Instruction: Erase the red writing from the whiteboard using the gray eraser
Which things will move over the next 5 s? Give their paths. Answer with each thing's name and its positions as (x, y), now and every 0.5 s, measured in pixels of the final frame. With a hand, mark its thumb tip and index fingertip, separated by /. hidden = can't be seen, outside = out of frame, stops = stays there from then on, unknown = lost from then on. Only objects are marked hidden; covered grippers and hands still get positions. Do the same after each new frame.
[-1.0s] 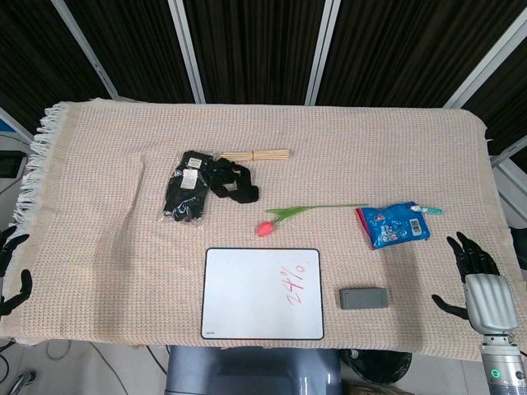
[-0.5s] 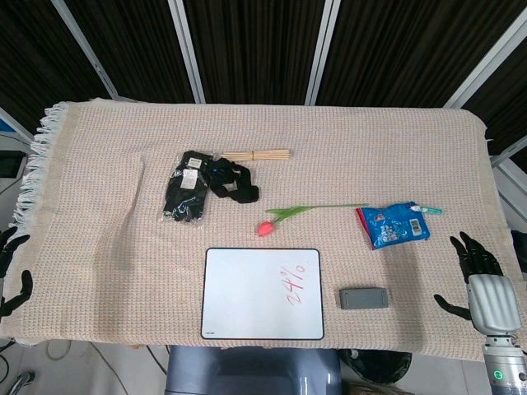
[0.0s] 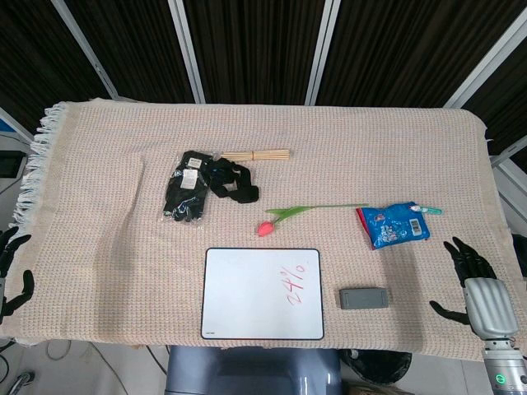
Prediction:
gray eraser: (364, 298) (364, 298) (364, 298) (364, 298) (364, 297) (363, 297) (360, 295) (342, 279) (313, 264) (295, 260) (290, 268)
right robot hand: (431, 302)/(445, 242) (411, 323)/(410, 260) (383, 325)/(377, 266) (371, 317)/(362, 272) (368, 309)/(360, 276) (364, 309)/(356, 285) (360, 307)/(353, 283) (343, 290)/(335, 267) (313, 276)/(305, 252) (294, 271)/(287, 248) (289, 279)/(282, 257)

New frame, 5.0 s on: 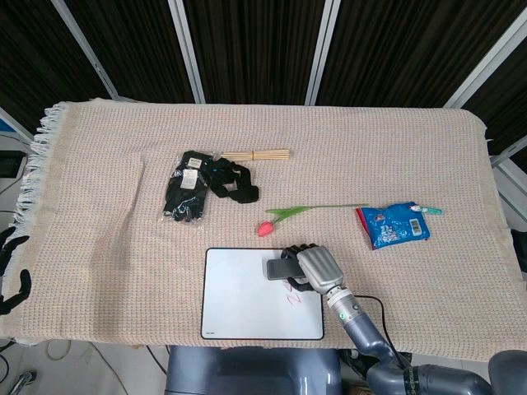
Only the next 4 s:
gray eraser: (290, 268) (295, 296) (300, 315) (303, 284) (318, 258) (338, 257) (358, 262) (364, 268) (364, 268)
right robot hand: (289, 279)/(282, 257) (295, 307)/(286, 284) (301, 326)/(291, 303) (302, 294)/(295, 272) (315, 268)/(310, 245) (335, 268)/(331, 245) (356, 272)/(351, 249) (368, 284)/(361, 231) (404, 281)/(410, 222)

